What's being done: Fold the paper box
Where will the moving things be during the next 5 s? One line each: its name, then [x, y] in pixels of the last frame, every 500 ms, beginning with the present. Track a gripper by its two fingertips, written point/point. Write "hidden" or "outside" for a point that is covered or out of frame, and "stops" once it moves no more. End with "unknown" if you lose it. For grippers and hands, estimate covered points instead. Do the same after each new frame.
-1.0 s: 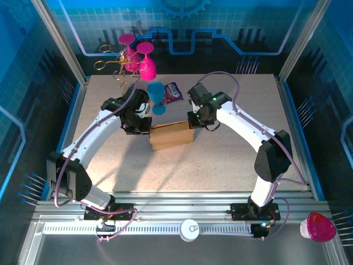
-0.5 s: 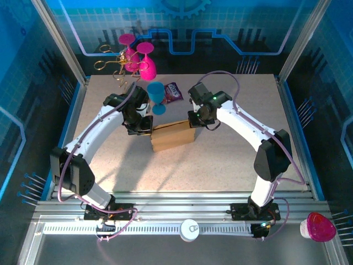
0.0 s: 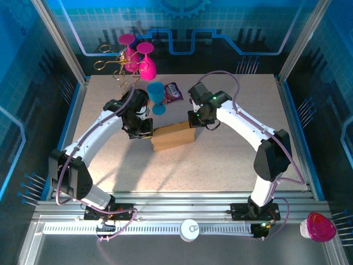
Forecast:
brown cardboard box: [173, 136] [173, 136] [173, 135] [173, 135] [173, 135] [173, 134] [173, 133] [173, 132] [182, 139] [190, 146] [190, 146]
robot's left gripper: [150, 136]/[151, 136] [150, 137]/[151, 137] [150, 137]/[150, 137] [150, 137]/[151, 137] [150, 137]/[151, 137] [144, 133]/[154, 129] [148, 135]/[153, 130] [152, 133]/[152, 133] [158, 143]/[161, 140] [143, 148]/[158, 137] [98, 147]/[118, 136]
robot's right gripper: [194, 125]/[195, 125] [193, 125]/[196, 125] [195, 118]/[205, 122] [192, 111]/[195, 124] [190, 118]/[193, 127] [191, 121]/[192, 126] [191, 122]/[192, 125] [193, 122]/[193, 124] [203, 129]/[206, 136] [224, 135]/[237, 147] [249, 138]/[271, 143]

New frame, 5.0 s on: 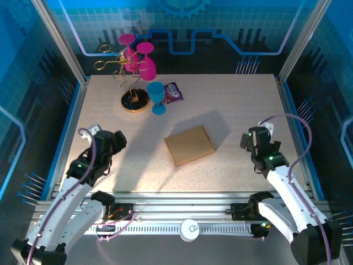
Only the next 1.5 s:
robot's left gripper: [98, 146]/[118, 135] [105, 142]/[125, 138] [113, 130]/[132, 128] [111, 123]/[129, 121]
robot's right gripper: [249, 137]/[271, 142] [233, 138]/[253, 135] [228, 130]/[246, 127] [231, 122]/[250, 121]

